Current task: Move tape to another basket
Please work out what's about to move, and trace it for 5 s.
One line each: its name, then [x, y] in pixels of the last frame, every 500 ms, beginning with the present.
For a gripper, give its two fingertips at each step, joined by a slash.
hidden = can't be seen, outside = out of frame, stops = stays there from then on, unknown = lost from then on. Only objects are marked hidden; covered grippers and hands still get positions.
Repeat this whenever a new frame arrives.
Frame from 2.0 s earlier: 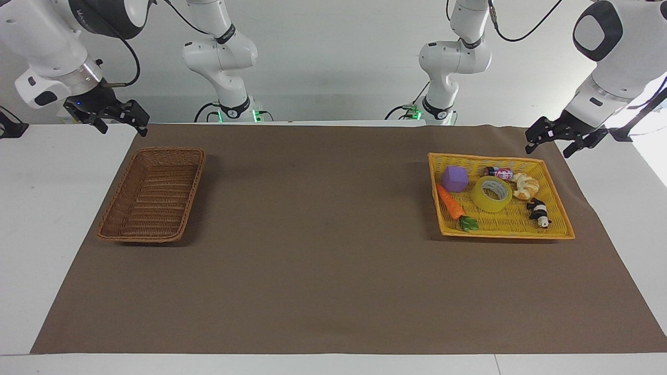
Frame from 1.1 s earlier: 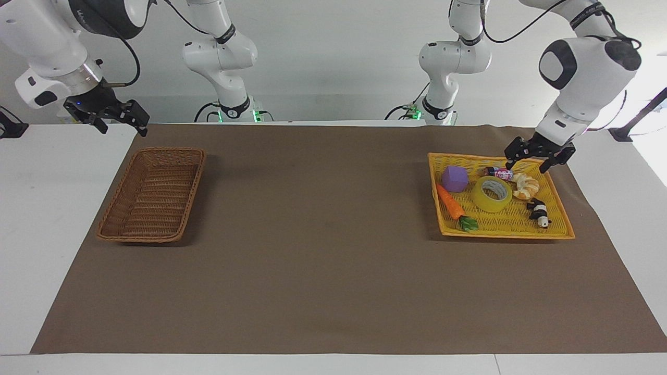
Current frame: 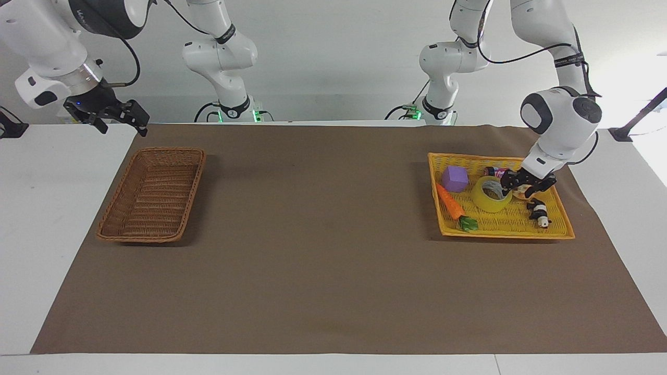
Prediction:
yellow tape roll: [492, 194] [492, 194] [491, 193] [478, 190] [427, 185] [375, 176] [356, 173] stops
robot's left gripper: [506, 195]/[527, 196] [499, 193]/[519, 195] [494, 194]/[509, 195] [504, 195]/[510, 196] [477, 194]/[483, 194] [370, 178]/[376, 179] stops
robot's right gripper: [106, 131]/[143, 133] [106, 131]/[143, 133] [106, 131]/[143, 133] [106, 131]/[143, 133] [106, 131]/[143, 133] [106, 131]/[143, 133] [107, 131]/[143, 133] [142, 132]/[175, 124] [240, 161]/[261, 142] [313, 188]/[329, 170] [335, 185]/[352, 168]

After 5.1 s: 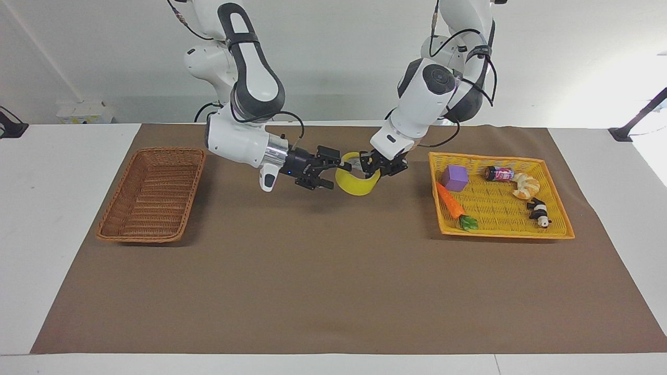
yellow tape roll: [357, 174] [357, 174] [357, 174] [357, 174] [357, 174] [336, 177] [280, 178] [194, 169] [156, 170] [162, 184] [163, 185]
robot's left gripper: [367, 180]/[374, 181] [367, 180]/[374, 181] [367, 180]/[374, 181] [367, 180]/[374, 181] [363, 179]/[378, 182] [411, 164]/[441, 167] [529, 172]/[560, 170] [548, 171]/[578, 167] [568, 166]/[600, 159] [571, 157]/[605, 150] [557, 160]/[592, 155]
robot's right gripper: [334, 185]/[351, 169] [336, 183]/[353, 167] [338, 182]/[353, 168] [343, 179]/[353, 170] [343, 179]/[353, 170] [338, 181]/[348, 171] [271, 187]/[278, 176] [173, 172]/[178, 162] [144, 173]/[150, 164] [151, 187]/[157, 180] [152, 187]/[159, 180]

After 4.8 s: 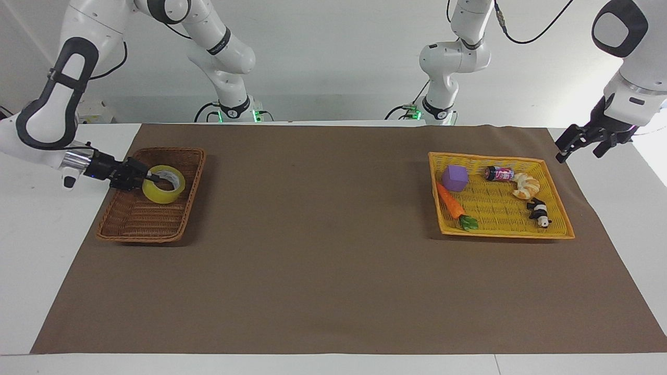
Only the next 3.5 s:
robot's right gripper: [152, 187]/[158, 180] [150, 187]/[158, 179] [125, 189]/[144, 175] [113, 182]/[141, 168] [128, 137]/[164, 134] [125, 128]/[162, 127] [123, 131]/[160, 133] [112, 129]/[148, 133]

